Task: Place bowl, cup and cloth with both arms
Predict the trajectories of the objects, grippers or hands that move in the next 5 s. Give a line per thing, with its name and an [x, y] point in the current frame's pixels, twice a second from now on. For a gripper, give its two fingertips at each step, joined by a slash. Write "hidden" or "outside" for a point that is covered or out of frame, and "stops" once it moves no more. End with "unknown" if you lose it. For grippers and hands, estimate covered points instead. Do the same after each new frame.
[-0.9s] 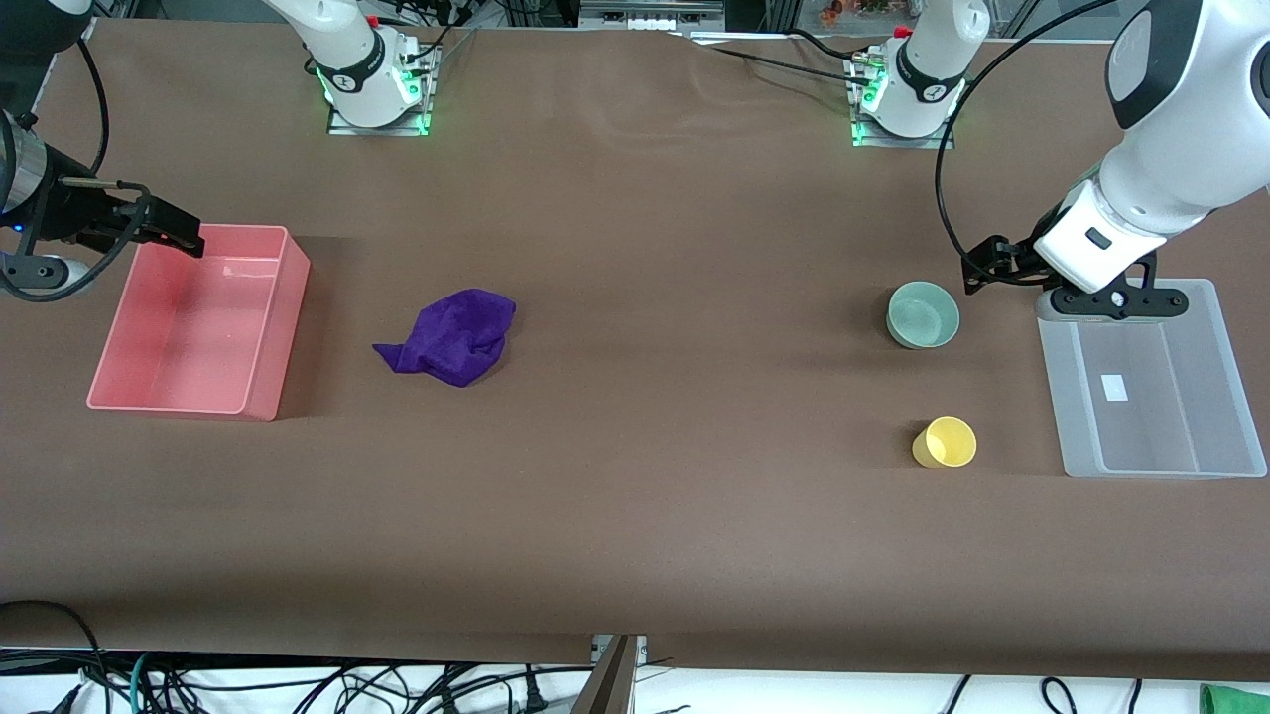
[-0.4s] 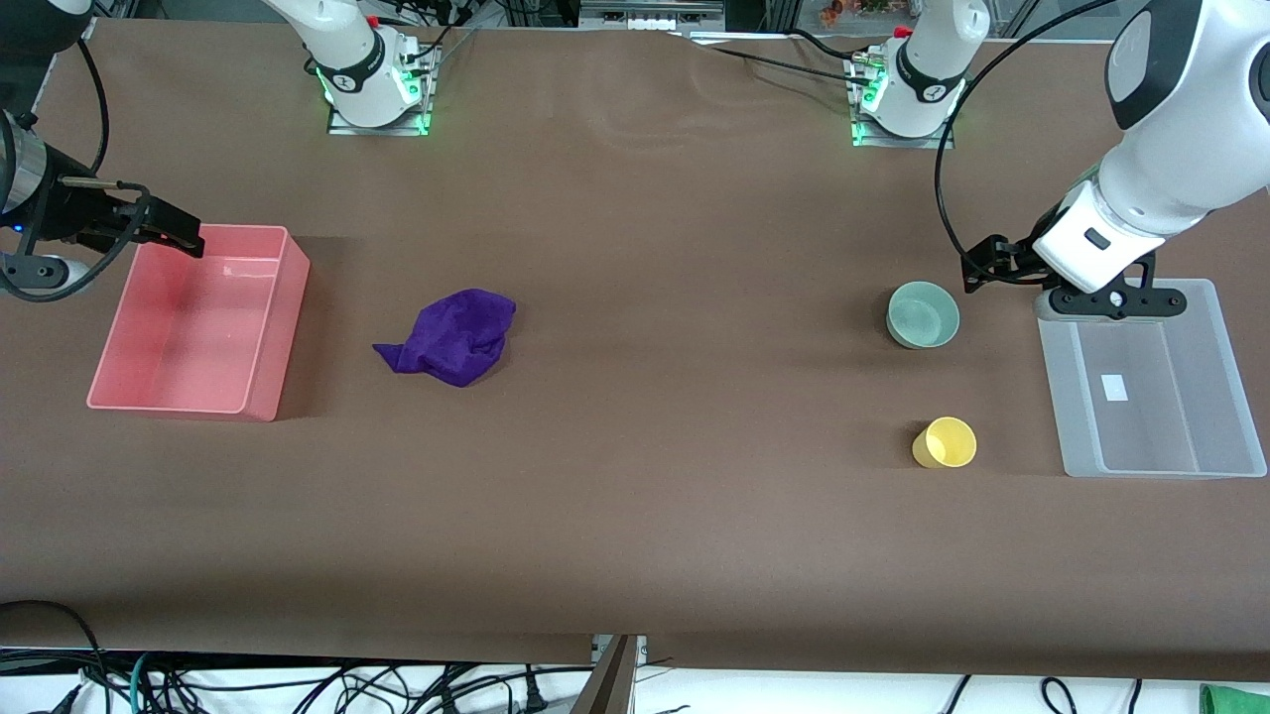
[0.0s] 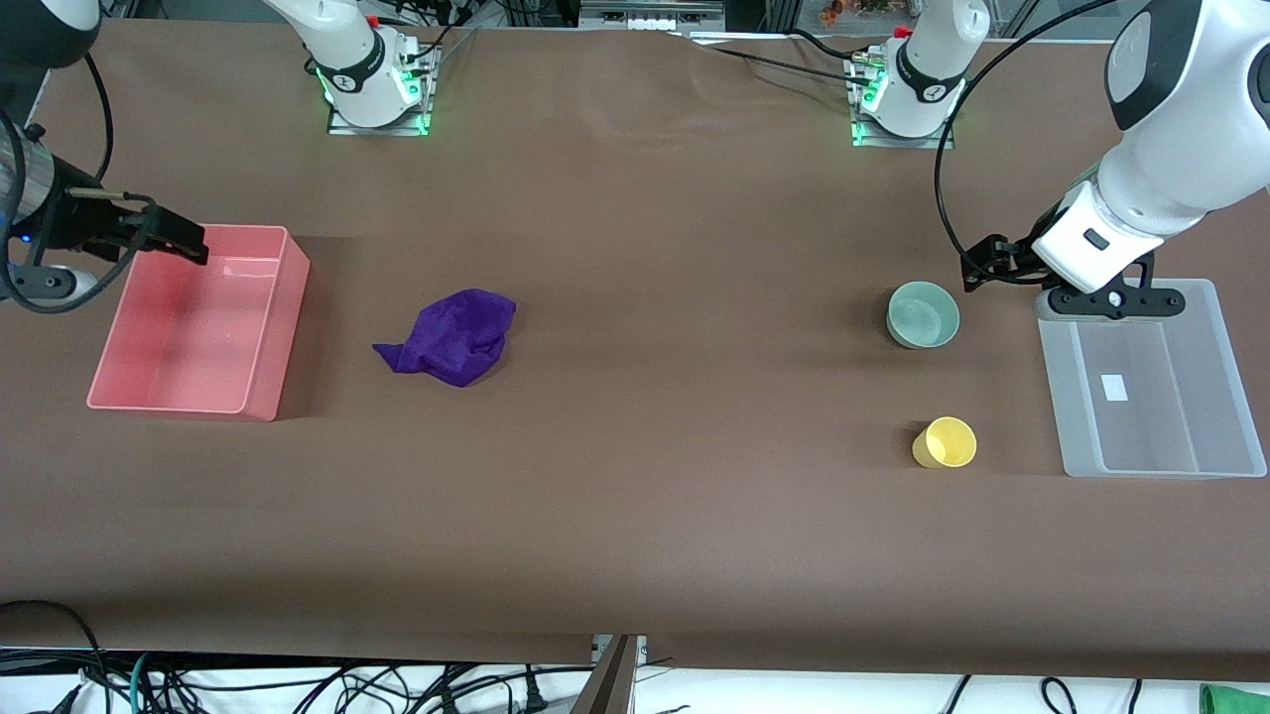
purple cloth: [453, 335] [453, 335] [454, 336] [456, 337] [462, 337] [403, 350] [258, 328] [176, 296] [171, 282] [174, 292] [193, 312]
green bowl: [923, 313] [923, 313] [923, 313] [923, 313] [918, 312] [980, 308] [1108, 320] [1116, 366] [1113, 376] [1113, 377] hidden
robot's left gripper: [969, 284]/[1040, 285] [953, 273]/[1020, 278] [940, 309]/[996, 332] [929, 323]/[968, 353] [932, 329]/[945, 341] [975, 333]/[977, 334] [1143, 348]/[1145, 349] [1146, 391]/[1149, 393] [1155, 372]/[1192, 404] [1040, 367]/[1099, 400] [960, 439]/[1014, 466]
robot's right gripper: [128, 261]/[207, 263] [200, 299]/[273, 298] [342, 341]/[399, 341] [425, 342]/[476, 342] [452, 348]/[478, 348] [412, 350]/[414, 350] [229, 313]/[230, 312] [135, 278]/[137, 278] [139, 268]/[141, 268] [146, 282]/[148, 281] [154, 299]/[156, 299]

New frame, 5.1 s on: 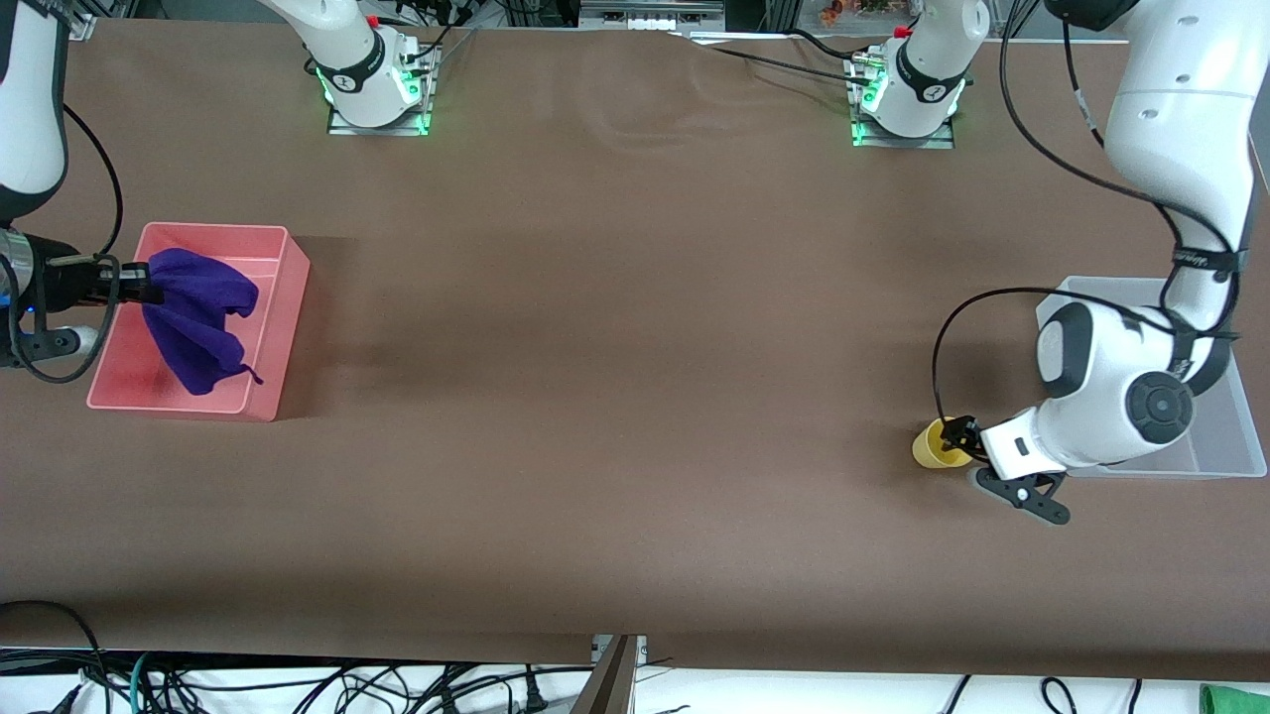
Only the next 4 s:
purple cloth: [198, 317] [175, 310] [144, 296] [148, 294] [162, 304] [218, 349] stops
yellow cup: [945, 442] [943, 442] [994, 416] [1134, 356] [1113, 354] stops
robot's left gripper: [949, 444]/[1000, 469] [946, 446]/[961, 453] [1009, 429]/[1011, 430] [1166, 368]/[1168, 370] [1133, 360]/[1144, 370] [1121, 362]/[1180, 396] [1053, 339]/[1129, 347] [983, 280]/[1055, 282] [988, 257]/[1062, 260]
robot's right gripper: [163, 301]/[165, 300] [142, 293]/[144, 293] [111, 283]/[114, 283] [115, 282]/[118, 282] [116, 280]/[117, 280] [91, 281]/[132, 278] [74, 288]/[145, 282] [158, 294]/[233, 282] [93, 269]/[176, 260]

